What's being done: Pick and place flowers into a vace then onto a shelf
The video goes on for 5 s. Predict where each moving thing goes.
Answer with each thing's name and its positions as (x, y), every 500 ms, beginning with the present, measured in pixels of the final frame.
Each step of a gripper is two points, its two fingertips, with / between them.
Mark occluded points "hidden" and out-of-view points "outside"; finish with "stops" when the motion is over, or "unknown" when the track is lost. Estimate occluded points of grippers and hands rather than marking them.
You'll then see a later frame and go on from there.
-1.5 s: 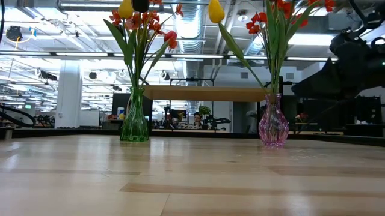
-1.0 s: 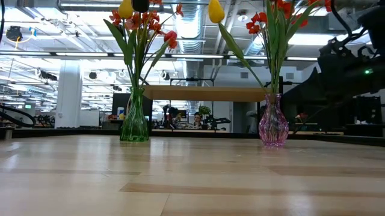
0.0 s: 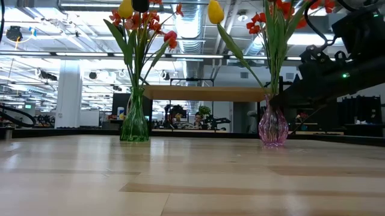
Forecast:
pink glass vase: (273, 123) (273, 123) (273, 123) (273, 122) (267, 116) (263, 106) (267, 114) (271, 123) stops
bouquet of red and yellow flowers: (271, 34) (272, 35) (274, 35) (274, 36) (273, 31) (263, 17) (261, 27) (260, 37) stops
robot's right gripper: (270, 104)/(275, 106) (265, 100)/(270, 102) (263, 99)/(268, 101) (264, 100)/(268, 101) (260, 94)/(263, 96) (253, 82)/(256, 85) (260, 52)/(261, 53) (257, 65)/(258, 68) (259, 64)/(261, 68) (267, 73)/(268, 78) (280, 76)/(279, 79)

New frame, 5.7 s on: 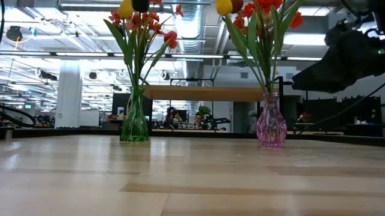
pink glass vase: (271, 123) (271, 123) (271, 123) (271, 123) (271, 123) (271, 123) (272, 122) (273, 120) (270, 104) (265, 84) (261, 71)
bouquet of red and yellow flowers: (260, 37) (260, 37) (260, 37) (260, 37) (260, 37) (260, 37) (255, 38) (249, 39) (248, 28) (248, 14) (250, 7)
robot's right gripper: (293, 79)/(292, 86) (295, 91)/(295, 98) (289, 100)/(291, 105) (277, 104)/(281, 108) (267, 105)/(271, 107) (264, 105)/(270, 107) (265, 105)/(269, 107) (264, 103)/(266, 104) (263, 101)/(266, 102) (262, 81)/(264, 83) (252, 40)/(254, 43)

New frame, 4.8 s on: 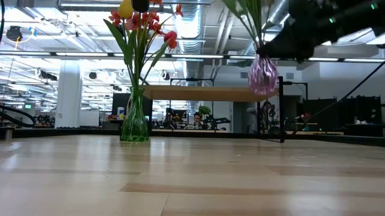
pink glass vase: (263, 71) (259, 70) (256, 70) (254, 73) stops
bouquet of red and yellow flowers: (248, 5) (252, 9) (254, 13) (251, 16) (249, 18) (251, 19) stops
robot's left gripper: outside outside outside outside outside outside outside outside outside (115, 12)/outside (115, 51)/(123, 34)
robot's right gripper: (257, 54)/(259, 57) (252, 44)/(256, 46) (251, 60)/(255, 61) (249, 64)/(253, 66) (245, 62)/(253, 65) (245, 63)/(254, 66) (253, 57)/(261, 60) (257, 52)/(263, 56) (270, 19)/(270, 30) (288, 6)/(280, 22) outside/(301, 20)

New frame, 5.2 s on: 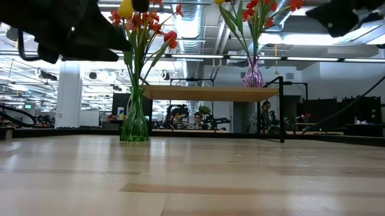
robot's left gripper: (118, 58)/(130, 49) (130, 82)/(145, 79) (122, 84)/(138, 79) (108, 84)/(122, 81) (107, 84)/(121, 83) (106, 87)/(120, 87) (109, 86)/(122, 86) (108, 81)/(115, 82) (118, 66)/(124, 66) (129, 83)/(134, 83) (129, 73)/(135, 73)
robot's right gripper: outside/(307, 13) (308, 37)/(307, 48) (307, 38)/(306, 47) (306, 29)/(304, 36) (305, 24)/(303, 29) (306, 25)/(303, 29) (305, 23)/(303, 29) (306, 20)/(303, 30) (307, 19)/(303, 30) (314, 13)/(304, 26) (317, 15)/(305, 30)

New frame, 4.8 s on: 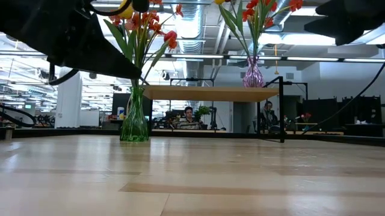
robot's left gripper: (134, 76)/(138, 75) (122, 74)/(126, 75) (113, 78)/(113, 75) (118, 88)/(124, 87) (126, 96)/(133, 95) (130, 95)/(137, 93) (131, 97)/(138, 95) (136, 95)/(142, 93) stops
robot's right gripper: (316, 11)/(305, 26) (313, 24)/(303, 38) (299, 45)/(294, 54) (288, 52)/(287, 58) stops

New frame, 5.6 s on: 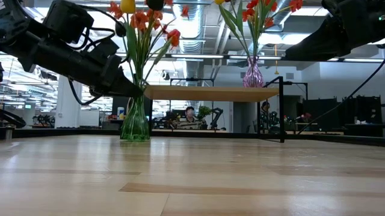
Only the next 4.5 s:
green glass vase: (136, 117) (146, 101) (164, 74) (152, 52) (153, 44) (156, 52) (155, 67) stops
bouquet of red, yellow and dark flowers: (144, 34) (140, 15) (143, 2) (134, 2) (138, 3) (144, 6) (145, 11) (145, 12) (148, 12) (151, 12)
robot's left gripper: (139, 94)/(142, 93) (145, 77)/(147, 75) (157, 51)/(158, 46) (147, 22)/(148, 17) (145, 20)/(146, 16) (154, 40)/(155, 37) (153, 55)/(154, 52) (153, 55)/(155, 53) stops

